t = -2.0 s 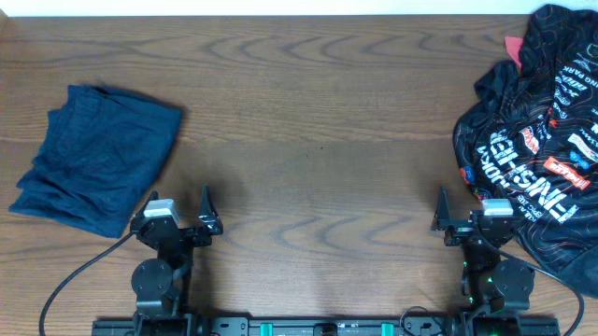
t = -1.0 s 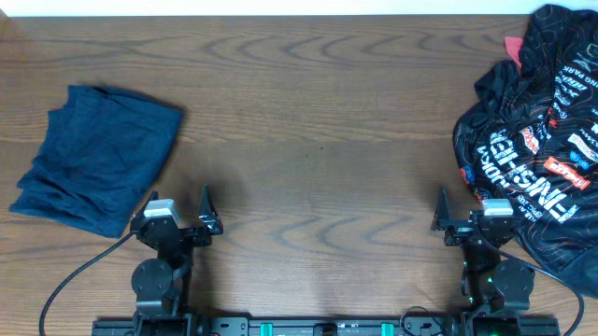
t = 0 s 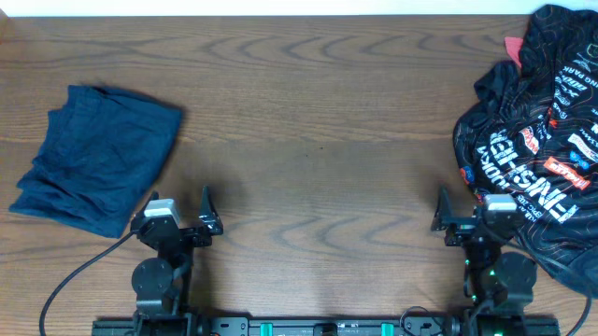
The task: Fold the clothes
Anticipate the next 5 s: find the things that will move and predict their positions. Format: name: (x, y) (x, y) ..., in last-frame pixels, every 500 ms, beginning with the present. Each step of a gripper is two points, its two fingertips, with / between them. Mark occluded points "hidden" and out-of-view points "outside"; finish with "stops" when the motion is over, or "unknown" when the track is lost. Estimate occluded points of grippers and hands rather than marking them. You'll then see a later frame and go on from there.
black printed sports jersey: (544, 149) (544, 149) (544, 149) (544, 149) (515, 141) (454, 132) (409, 141) (400, 143) (400, 143) (359, 125) (339, 123)
robot's left gripper: (159, 192)/(207, 187) (160, 185)/(209, 179) (173, 180)/(218, 174) (174, 181)/(219, 175) (174, 181)/(219, 175) (173, 173)/(218, 168) (189, 161)/(232, 157) (252, 164)/(289, 162) (300, 166)/(302, 166) (207, 87)/(227, 78) (248, 194)/(284, 179)
robot's right gripper: (443, 187)/(496, 187) (448, 143)/(501, 143) (437, 117)/(480, 116) (458, 134)/(465, 134) (404, 113)/(404, 113) (290, 87)/(291, 86) (338, 112)/(380, 98) (430, 125)/(480, 125) (433, 131)/(483, 131) stops

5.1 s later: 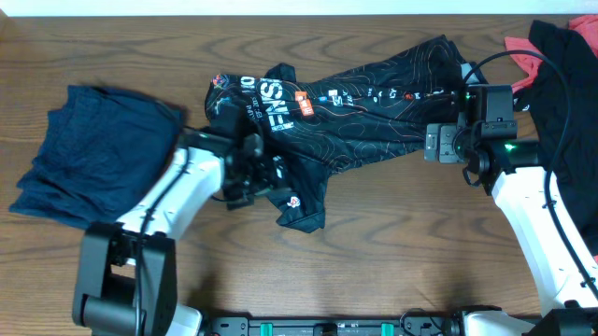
black printed sports jersey: (335, 123) (335, 123) (333, 126) (333, 126) (333, 126) (323, 140) (325, 144) (329, 143) (334, 141) (336, 142) (336, 147)
robot's left gripper: (256, 199)/(294, 187) (272, 201)/(288, 194) (274, 242)/(276, 241) (255, 202)/(290, 188) (269, 184)/(270, 183) (239, 206)/(239, 206) (232, 211)/(233, 210) (232, 211)/(233, 210) (232, 210)/(233, 210) (216, 151)/(217, 151) (154, 112)/(156, 112)
robot's right gripper: (433, 137)/(482, 136) (433, 141)/(482, 140) (433, 141)/(482, 141) (433, 142)/(482, 141) (433, 142)/(482, 142) (448, 153)/(490, 160) (469, 160)/(505, 176) (466, 161)/(492, 175) (478, 176)/(478, 176) (542, 130)/(542, 130) outside

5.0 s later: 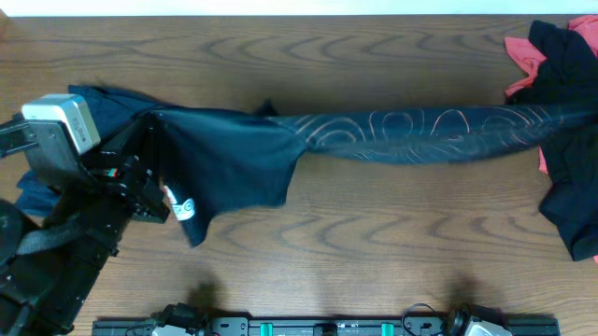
black printed sports jersey: (336, 147) (369, 151) (369, 63) (364, 45) (365, 146) (365, 162) (364, 162) (364, 162) (365, 165) (367, 172) (368, 178)
robot's left gripper: (154, 112)/(156, 112) (214, 46)/(216, 46) outside (196, 76)/(197, 76) (230, 213)/(231, 213) (233, 193)/(234, 193) (225, 181)/(255, 174) (225, 203)/(254, 195) (227, 216)/(255, 209) (219, 247)/(247, 239) (211, 161)/(245, 157)
robot's right gripper: outside (591, 50)/(591, 50) outside (589, 99)/(589, 99) (545, 199)/(545, 199) (530, 185)/(530, 185) (507, 172)/(529, 183) (499, 192)/(521, 203) (491, 201)/(511, 213) (500, 230)/(510, 237) (493, 193)/(515, 209)

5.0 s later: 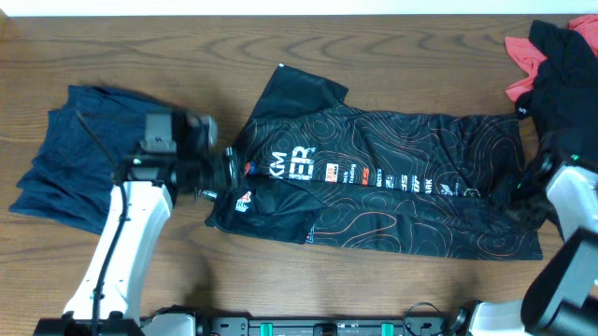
black printed sports jersey: (368, 178) (368, 178) (368, 178) (368, 178) (364, 176) (364, 178) (364, 191) (364, 203) (363, 212) stops
robot's left gripper: (211, 170)/(245, 166) (234, 93)/(265, 93) (274, 103)/(286, 104) (268, 94)/(269, 94) (266, 106)/(268, 106) (266, 108)/(268, 107) (265, 118)/(266, 117) (251, 170)/(252, 170) (247, 202)/(248, 202) (241, 217)/(257, 214) (249, 194)/(266, 192)
robot's right gripper: (492, 201)/(514, 216) (478, 162)/(510, 177) (476, 159)/(506, 172) (491, 115)/(518, 124) (488, 112)/(517, 123) (505, 121)/(526, 131) (511, 133)/(511, 133) (538, 177)/(538, 177) (542, 198)/(547, 200) (529, 209)/(537, 213) (510, 212)/(543, 232)

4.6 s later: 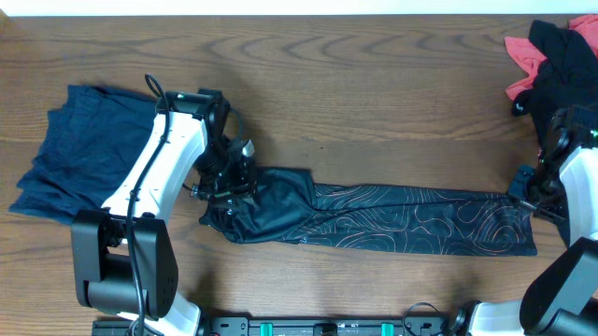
robot's left gripper: (244, 207)/(260, 204) (249, 193)/(266, 191) (249, 193)/(266, 191) (268, 172)/(292, 173) (294, 177)/(316, 179) (300, 191)/(300, 191) (341, 221)/(344, 222) (319, 207)/(340, 216) (294, 187)/(323, 199) (313, 189)/(314, 190) (332, 176)/(333, 177)
robot's right gripper: (519, 206)/(536, 214) (506, 217)/(539, 237) (498, 214)/(528, 232) stops

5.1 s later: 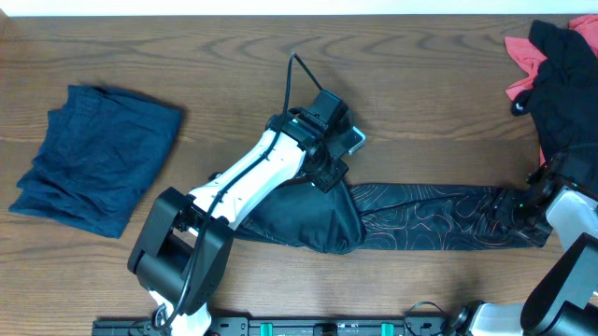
robot's left gripper: (333, 176)/(334, 176) (331, 186)/(347, 205) (364, 228)/(378, 249) (352, 229)/(366, 244) (357, 232)/(360, 235) (387, 216)/(391, 221) (366, 207)/(380, 219) (352, 203)/(359, 206) (361, 209)/(362, 209) (376, 215)/(388, 223) (311, 192)/(325, 197)

